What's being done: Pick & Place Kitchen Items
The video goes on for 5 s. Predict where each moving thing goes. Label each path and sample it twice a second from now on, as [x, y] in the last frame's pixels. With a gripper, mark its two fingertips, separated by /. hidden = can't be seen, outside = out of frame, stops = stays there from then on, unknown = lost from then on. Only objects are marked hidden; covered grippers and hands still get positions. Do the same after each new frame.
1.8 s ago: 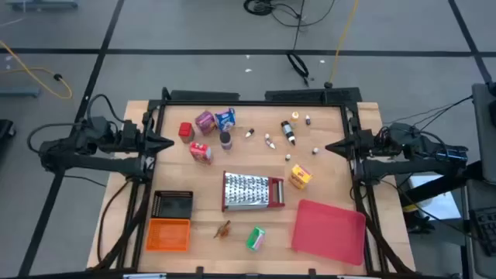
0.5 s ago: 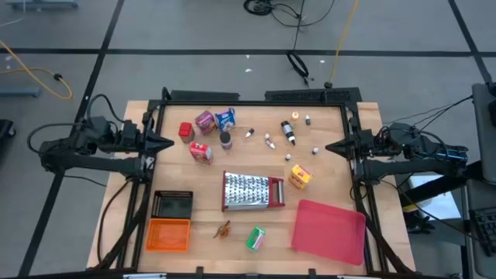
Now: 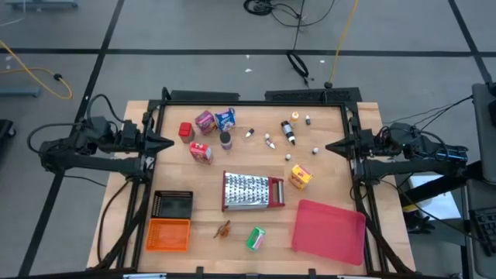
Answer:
yellow squeeze bottle: [295, 119] [295, 119] [295, 119] [295, 119] [295, 119] [295, 119] [295, 119] [295, 119] [295, 119] [294, 117] [286, 127]
robot's left gripper: [177, 142]/[177, 143] [174, 138]/[174, 139] [176, 128]/[176, 129] [202, 127]/[203, 128] [218, 130]/[219, 131] [227, 133]/[228, 134] [232, 137]/[233, 137] stops
robot's right gripper: [324, 148]/[324, 148] [325, 143]/[325, 143] [306, 145]/[306, 145] [303, 121]/[303, 121] [305, 116]/[305, 116] [301, 123]/[302, 122] [298, 121]/[305, 115] [294, 117]/[302, 111] [290, 114]/[297, 108] [290, 113]/[294, 110] [282, 121]/[285, 117]

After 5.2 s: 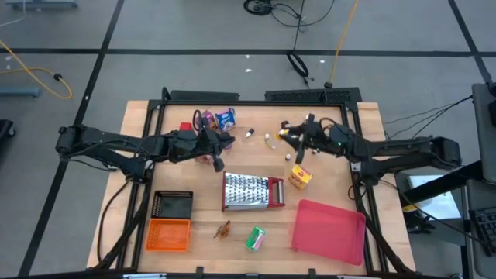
yellow squeeze bottle: [281, 134] [267, 142] [253, 150] [249, 154] [249, 154] [232, 167] [211, 183] [190, 199] [175, 196] stops
robot's left gripper: [235, 138]/[236, 139] [236, 136]/[240, 148] [246, 146]/[249, 161] [251, 151]/[254, 162] [252, 156]/[253, 161] [239, 159]/[240, 164] [207, 177]/[209, 181] [194, 201]/[195, 205] [173, 197]/[176, 200] [166, 198]/[169, 201] [174, 192]/[176, 196]
robot's right gripper: [279, 135]/[281, 130] [266, 151]/[267, 145] [252, 151]/[253, 145] [250, 152]/[251, 146] [250, 154]/[251, 146] [254, 156]/[256, 145] stops

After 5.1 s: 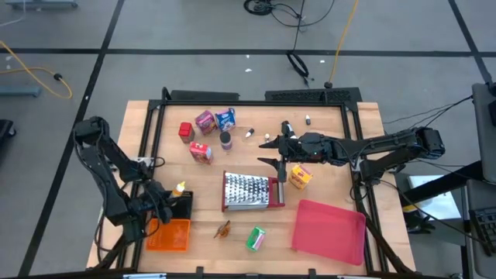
yellow squeeze bottle: [177, 194] [184, 194] [188, 198] stops
robot's left gripper: [177, 192]/[179, 195] [186, 194]/[188, 198] [188, 193]/[192, 202] [191, 191]/[195, 201] [197, 173]/[204, 183] [202, 157]/[211, 165] [216, 153]/[224, 162] stops
robot's right gripper: [258, 157]/[259, 147] [258, 157]/[259, 147] [258, 157]/[259, 147] [260, 159]/[261, 149] [278, 136]/[283, 129] [271, 132]/[275, 126] [264, 138]/[268, 133] stops

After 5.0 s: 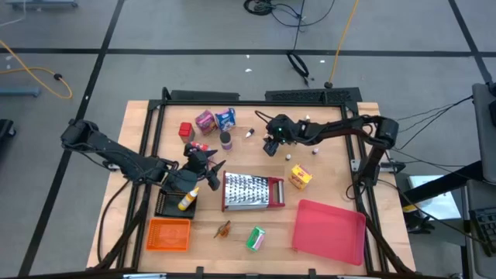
tiny olive-yellow bottle with white cap: [267, 137] hidden hidden [257, 154] [255, 161] [255, 164] [256, 167] hidden hidden hidden [176, 202]
robot's left gripper: [218, 151]/[226, 160] [218, 151]/[226, 160] [221, 152]/[228, 162] [237, 153]/[241, 165] [256, 156]/[260, 169] [263, 164]/[263, 166] [259, 166]/[260, 169] [221, 171]/[222, 173] [185, 189]/[186, 190] [166, 197]/[168, 198] [163, 195]/[170, 199]
robot's right gripper: [264, 139]/[268, 133] [263, 136]/[264, 135] [260, 133]/[261, 132] [259, 150]/[259, 147] [256, 161]/[256, 158] [257, 163]/[257, 161] [257, 163]/[257, 159] [261, 157]/[261, 152] [261, 153]/[262, 149] stops

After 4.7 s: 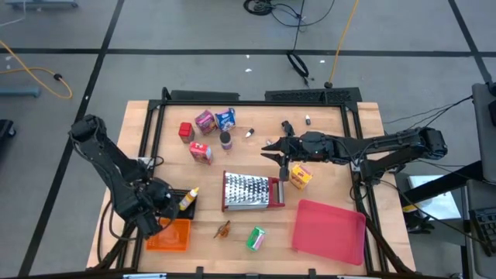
robot's left gripper: [165, 197]/[168, 198] [167, 192]/[175, 197] [186, 171]/[194, 179] [210, 162]/[217, 172] [224, 158]/[230, 170] stops
robot's right gripper: [261, 153]/[262, 149] [263, 149]/[264, 145] [257, 142]/[258, 139] [251, 138]/[252, 134] [252, 138]/[254, 130] [250, 134]/[251, 126] [251, 133]/[253, 124] [250, 133]/[251, 124] [249, 134]/[249, 125] [259, 137]/[262, 128] [266, 145]/[270, 137]

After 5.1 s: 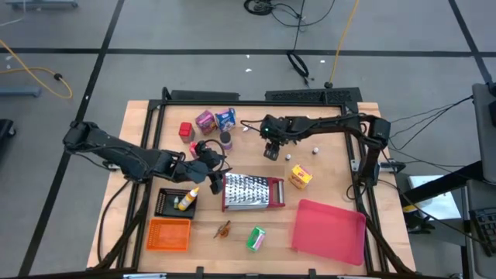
tiny purple bottle with white cap: hidden hidden hidden hidden [251, 162] [251, 165] [252, 165] [250, 166] [235, 170] hidden hidden
robot's left gripper: [227, 157]/[232, 168] [227, 157]/[232, 168] [228, 157]/[233, 167] [236, 153]/[240, 165] [249, 153]/[252, 166] [254, 157]/[256, 169] [255, 166]/[255, 168] [253, 168]/[253, 170] [239, 169]/[240, 172] [203, 179]/[204, 181] [182, 194]/[184, 195]
robot's right gripper: [268, 146]/[272, 138] [269, 148]/[273, 141] [268, 144]/[269, 142] [256, 147]/[257, 144] [251, 165]/[251, 162] [251, 167]/[251, 164] [252, 168]/[252, 164] [254, 170]/[254, 165] [256, 168]/[256, 162] [260, 166]/[260, 160] [263, 159]/[263, 153]

